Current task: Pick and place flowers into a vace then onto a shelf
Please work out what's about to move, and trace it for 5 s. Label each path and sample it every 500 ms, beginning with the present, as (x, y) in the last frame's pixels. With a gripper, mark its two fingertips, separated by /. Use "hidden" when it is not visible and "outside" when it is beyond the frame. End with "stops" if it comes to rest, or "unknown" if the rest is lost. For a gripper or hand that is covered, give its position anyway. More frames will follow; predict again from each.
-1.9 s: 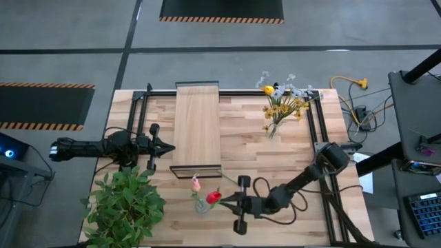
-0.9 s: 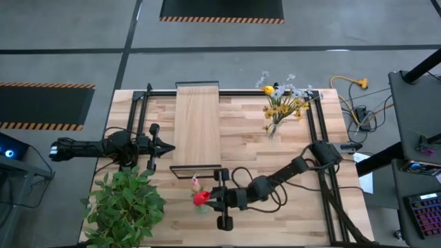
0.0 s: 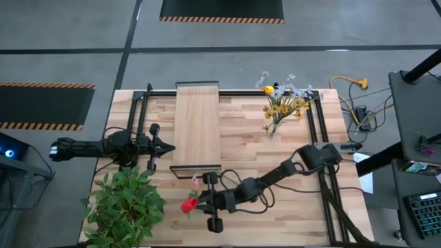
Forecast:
dark burgundy tulip: (208, 165) (208, 165) (208, 165) (208, 165) (208, 165) (208, 165) (208, 165) (208, 165) (208, 165) (216, 167) (233, 175)
right gripper: (192, 205)/(193, 207) (194, 203)/(194, 205) (190, 206)/(191, 208) (194, 207)/(194, 210) (204, 202)/(204, 209) (214, 196)/(214, 207) (221, 189)/(220, 202) (224, 181)/(221, 192) (226, 172)/(222, 181) (232, 178)/(231, 180) (247, 185)/(245, 187)

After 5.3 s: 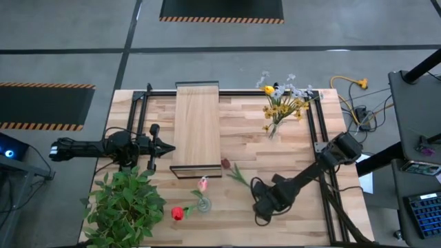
dark burgundy tulip: (245, 182) (246, 182) (246, 182) (246, 182) (248, 181) (247, 189) (235, 205) (223, 208) (216, 210) (204, 204) (200, 202)
right gripper: (257, 191)/(255, 194) (255, 182)/(247, 195) (243, 173)/(236, 186) (240, 174)/(235, 181) (241, 177)/(240, 179) (242, 186)/(241, 188) (234, 204)/(234, 206) (220, 206)/(220, 209) (210, 209)/(211, 211) (203, 205)/(203, 207) (199, 204)/(200, 206)

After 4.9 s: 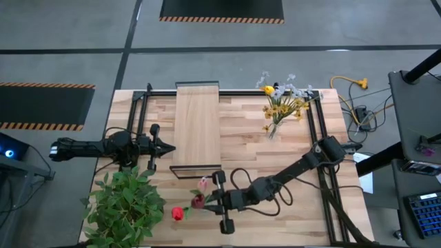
bright red tulip: (187, 211) (187, 211) (189, 209) (187, 208) (187, 208) (187, 208) (184, 204) (183, 203) (183, 202) (183, 200) (195, 207)
pink tulip: (202, 191) (202, 191) (205, 193) (205, 191) (205, 191) (205, 191) (203, 189) (202, 188) (202, 188) (202, 187) (207, 180)
dark burgundy tulip: (201, 202) (195, 200) (196, 202) (193, 206) (193, 206) (193, 206) (190, 203) (189, 202) (189, 201) (189, 199) (202, 201)
right gripper: (201, 204)/(201, 206) (195, 203)/(195, 205) (196, 205)/(196, 207) (194, 203)/(196, 216) (211, 197)/(210, 213) (207, 194)/(205, 209) (203, 194)/(201, 208) (201, 193)/(199, 207) (200, 194)/(198, 205) (200, 195)/(198, 204) (203, 194)/(203, 203)

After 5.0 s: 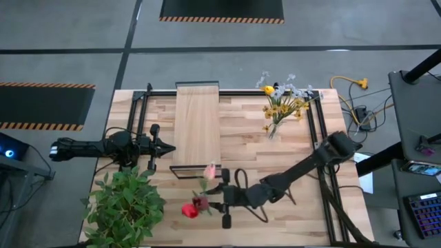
bright red tulip: (195, 207) (213, 173) (207, 118) (202, 103) (197, 85) (193, 83) stops
pink tulip: (207, 180) (214, 145) (214, 98) (211, 86) (208, 76) (205, 74) stops
dark burgundy tulip: (202, 201) (221, 164) (216, 114) (210, 99) (205, 83) (201, 81) stops
small clear glass vase: (205, 197) (203, 163) (203, 117) (202, 109) (201, 99) stops
right gripper: (203, 194)/(203, 203) (205, 155)/(205, 165) (205, 110)/(203, 120) (203, 99)/(200, 107) (198, 84)/(194, 90) (197, 82)/(193, 89) (199, 82)/(192, 90) (204, 84)/(197, 94) (223, 105)/(215, 116) (238, 130)/(230, 140) (249, 153)/(240, 163)

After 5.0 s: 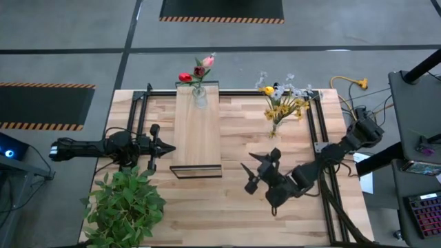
vase with yellow and blue bouquet: (280, 107) (280, 107) (280, 107) (280, 107) (280, 107) (280, 107) (282, 107) (283, 106) (283, 107) (279, 110) (276, 119)
right gripper: (249, 153)/(240, 163) (253, 173)/(246, 185) (265, 154)/(256, 162) (271, 138)/(258, 145) (281, 129)/(268, 132) (286, 121)/(272, 123) (285, 120)/(273, 122) (283, 120)/(274, 121) (282, 121)/(273, 122) (280, 125)/(272, 127) (277, 131)/(269, 135)

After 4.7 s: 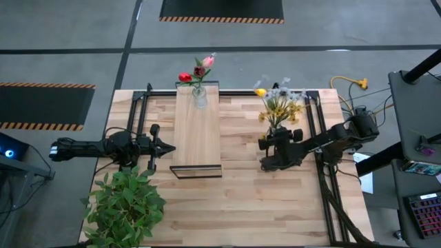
vase with yellow and blue bouquet: (278, 112) (274, 125) (261, 139) (254, 137) (243, 124) (223, 121) (204, 118) (198, 118) stops
right gripper: (280, 127)/(271, 129) (276, 134)/(267, 138) (263, 152)/(256, 158) (250, 153)/(245, 160) (232, 137)/(228, 145) (219, 136)/(216, 143) (207, 134)/(203, 142) (204, 134)/(200, 143) (208, 130)/(203, 144) (225, 144)/(222, 157) (246, 162)/(246, 172)

